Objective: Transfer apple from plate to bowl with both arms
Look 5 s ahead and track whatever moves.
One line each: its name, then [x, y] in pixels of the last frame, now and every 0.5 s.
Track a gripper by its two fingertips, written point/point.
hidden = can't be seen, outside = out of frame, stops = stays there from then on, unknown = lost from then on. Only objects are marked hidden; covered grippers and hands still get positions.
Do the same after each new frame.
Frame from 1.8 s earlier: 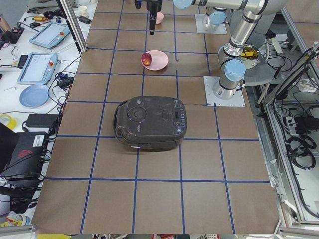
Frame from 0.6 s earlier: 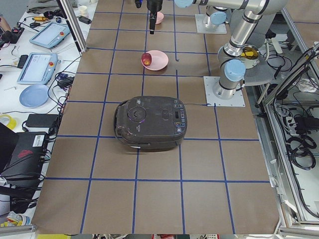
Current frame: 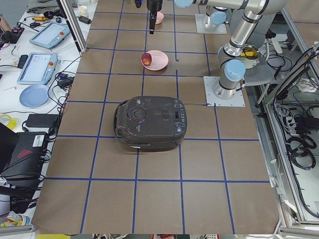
red apple: [147, 59] [147, 59] [147, 59] [147, 59] [147, 59] [147, 59] [147, 59] [147, 59] [147, 59] [144, 55] [142, 50]
robot's left gripper: [151, 35]/[153, 26] [151, 35]/[152, 26] [150, 35]/[151, 26] [149, 36]/[150, 26] [149, 36]/[150, 26] [147, 42]/[146, 32] [148, 51]/[146, 42] [148, 62]/[148, 53] [149, 63]/[148, 55] [147, 61]/[147, 54] [143, 55]/[143, 49]
robot's right gripper: outside outside outside outside outside outside outside [155, 5]/[155, 1] [158, 17]/[157, 12] [158, 21]/[157, 17] [157, 20]/[157, 19]

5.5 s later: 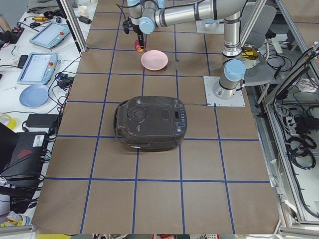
red apple: [140, 46] [141, 44] [142, 42] [144, 40] [146, 37] [149, 36] [153, 36] [157, 36] stops
robot's left gripper: [143, 49]/[141, 42] [144, 46]/[141, 39] [146, 45]/[143, 39] [147, 44]/[144, 38] [150, 41]/[147, 35] [156, 35]/[151, 29] [160, 38]/[155, 33] [160, 40]/[155, 34] [152, 37]/[150, 29] [151, 25]/[151, 15] [151, 27]/[153, 17]
robot's right gripper: [154, 22]/[154, 21] [154, 30]/[154, 30] [158, 36]/[158, 36] [157, 37]/[157, 36] [151, 31]/[151, 26] [151, 17]/[152, 12] [152, 8]/[153, 2] [152, 3]/outside outside stops

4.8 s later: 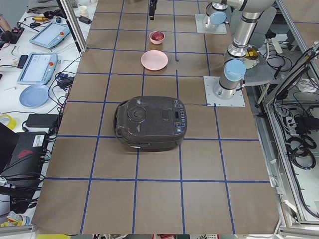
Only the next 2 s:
robot's left gripper: [152, 22]/[154, 13] [150, 33]/[151, 23] [154, 38]/[155, 29] stops

